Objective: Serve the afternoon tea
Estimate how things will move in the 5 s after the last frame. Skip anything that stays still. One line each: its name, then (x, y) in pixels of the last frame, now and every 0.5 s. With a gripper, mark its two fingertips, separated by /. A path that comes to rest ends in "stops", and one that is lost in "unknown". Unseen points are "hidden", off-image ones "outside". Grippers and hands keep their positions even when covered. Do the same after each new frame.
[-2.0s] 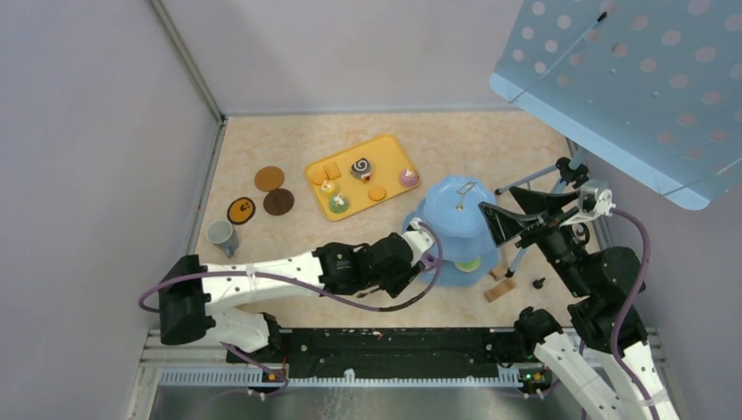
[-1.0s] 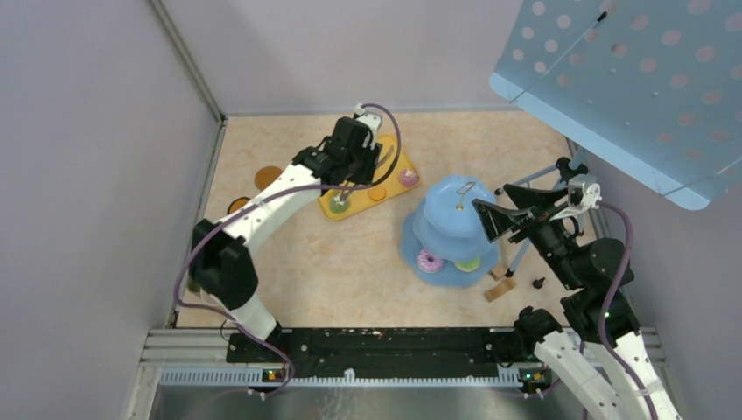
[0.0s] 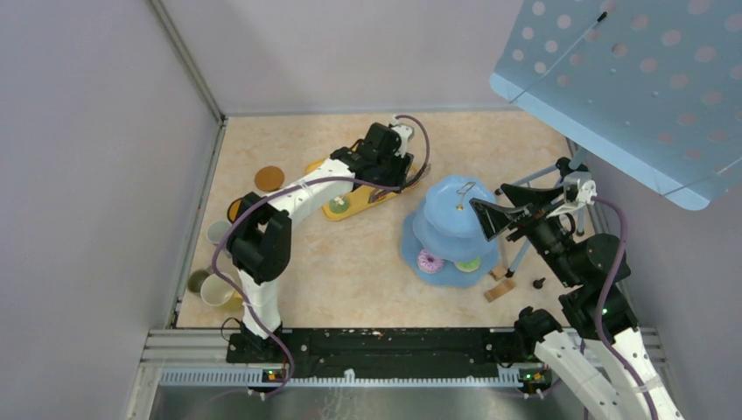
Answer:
metal tongs: (400, 186) (392, 193) (382, 189) (371, 186) (365, 186) (390, 206) (403, 219) (409, 223) (402, 219) (378, 230) (347, 200)
pink cupcake: (408, 178) (408, 178) (404, 170) (399, 162) (399, 159) (426, 186) hidden hidden hidden hidden hidden
robot's left gripper: (387, 179)/(403, 186) (382, 187)/(398, 193) (382, 192)/(392, 196) (371, 176)/(380, 179) (361, 183)/(369, 189) (393, 209)/(400, 216) (405, 216)/(411, 222) (410, 216)/(420, 226) (399, 211)/(413, 224) (378, 225)/(390, 237) (318, 194)/(338, 197)

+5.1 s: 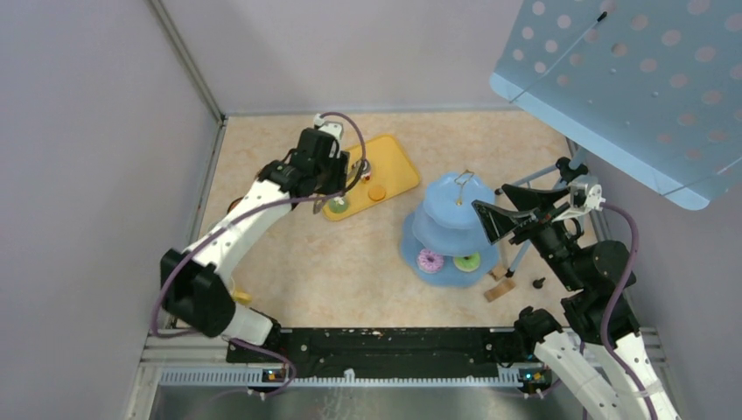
metal tongs: (339, 186) (350, 178) (351, 178) (352, 185) (362, 219) (372, 254) (396, 251) (418, 242) (431, 236) (415, 240) (370, 249)
chocolate swirl cake: (361, 169) (361, 169) (361, 170) (365, 177) (388, 213) (412, 250) (437, 250) (457, 245) (469, 241) stops
robot's left gripper: (324, 183)/(344, 186) (337, 174)/(357, 178) (344, 177)/(358, 180) (341, 176)/(351, 179) (348, 199)/(357, 204) (370, 253)/(376, 260) (395, 250)/(400, 256) (417, 241)/(422, 247) (429, 227)/(438, 239) (416, 234)/(425, 246) (374, 251)/(384, 263)

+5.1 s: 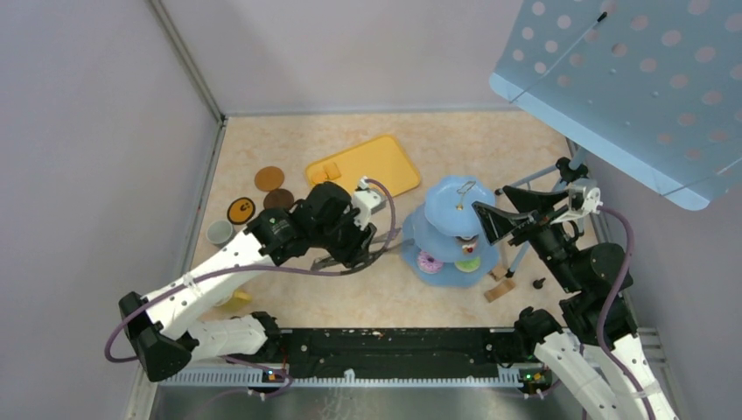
metal tongs: (359, 251) (322, 207) (325, 200) (324, 194) (323, 196) (322, 205) (321, 206) (327, 189) (364, 209) (387, 211) (401, 204)
yellow cupcake: hidden hidden hidden hidden hidden hidden hidden (337, 168) (394, 188) hidden hidden
robot's left gripper: (357, 246)/(367, 256) (311, 202)/(329, 205) (316, 203)/(333, 204) (312, 197)/(332, 198) (317, 200)/(330, 200) (314, 204)/(330, 204) (318, 205)/(328, 206) (322, 185)/(331, 185) (362, 201)/(370, 205) (374, 227)/(381, 231) (394, 195)/(400, 199)

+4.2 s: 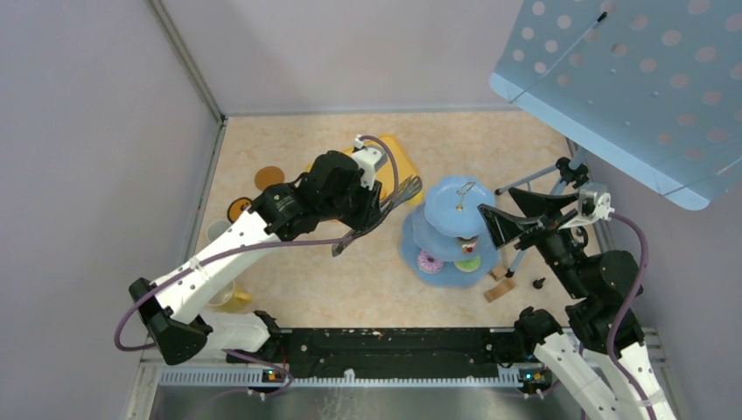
metal tongs: (377, 216) (392, 209) (406, 201) (414, 205) (413, 205) (408, 197) (386, 196) (347, 206) (330, 214) (333, 213) (350, 216)
green cupcake: hidden hidden hidden hidden hidden hidden hidden (339, 203) (339, 203) (343, 198) (370, 204)
robot's left gripper: (373, 213)/(380, 217) (375, 217)/(382, 220) (403, 197)/(409, 201) (416, 205)/(422, 209) (415, 203)/(426, 211) (409, 192)/(420, 200) (359, 185)/(374, 191) (313, 213)/(329, 216) (320, 213)/(336, 216) (325, 216)/(334, 218) (355, 201)/(363, 203)

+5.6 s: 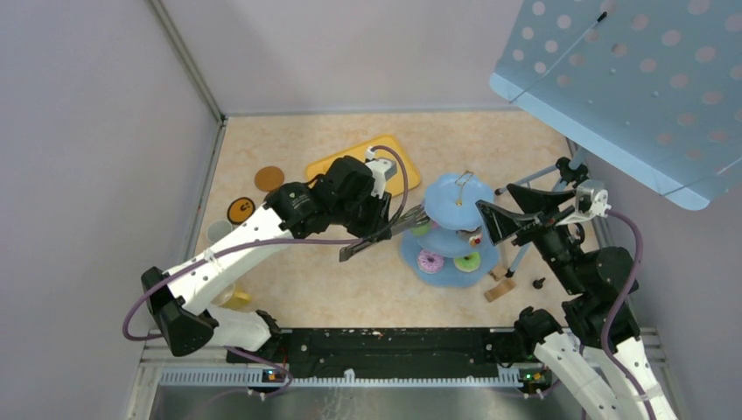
metal tongs: (385, 233) (391, 240) (398, 244) (402, 244) (390, 240) (356, 226) (358, 198) (367, 194) (367, 202) (366, 208) (364, 201)
green cupcake: (421, 226) (431, 233) (439, 241) (443, 248) stops
robot's left gripper: (383, 232)/(390, 235) (389, 246)/(396, 249) (399, 240)/(408, 244) (399, 240)/(411, 246) (389, 236)/(401, 243) (349, 232)/(364, 239) (346, 198)/(363, 202) (355, 192)/(373, 198) (358, 202)/(373, 208) (357, 205)/(372, 210) (357, 208)/(368, 211)

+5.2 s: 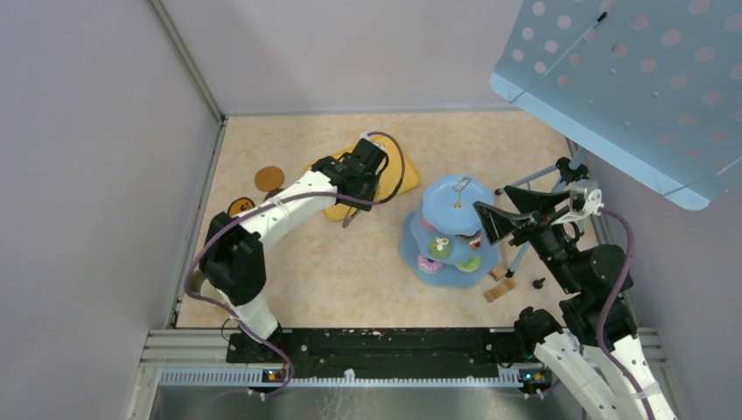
metal tongs: (364, 197) (375, 182) (410, 187) (406, 196) (371, 186) (336, 176) (324, 187) (325, 186) (332, 192) (332, 175) (333, 164)
round orange biscuit: hidden (400, 156) (447, 164) (454, 178) (455, 182) (457, 186) stops
robot's left gripper: (354, 202)/(364, 205) (369, 170)/(379, 174) (408, 187)/(417, 193) (408, 195)/(418, 202) (399, 185)/(412, 194) (303, 166)/(323, 165) (316, 184)/(333, 182) (318, 183)/(335, 181) (333, 190)/(349, 190) (323, 177)/(339, 177) (314, 164)/(331, 163)
robot's right gripper: (477, 201)/(506, 186) (488, 198)/(518, 183) (490, 200)/(521, 186) (490, 201)/(521, 186) (493, 203)/(522, 189) (492, 203)/(521, 188) (488, 204)/(518, 189) (483, 205)/(513, 190) stops

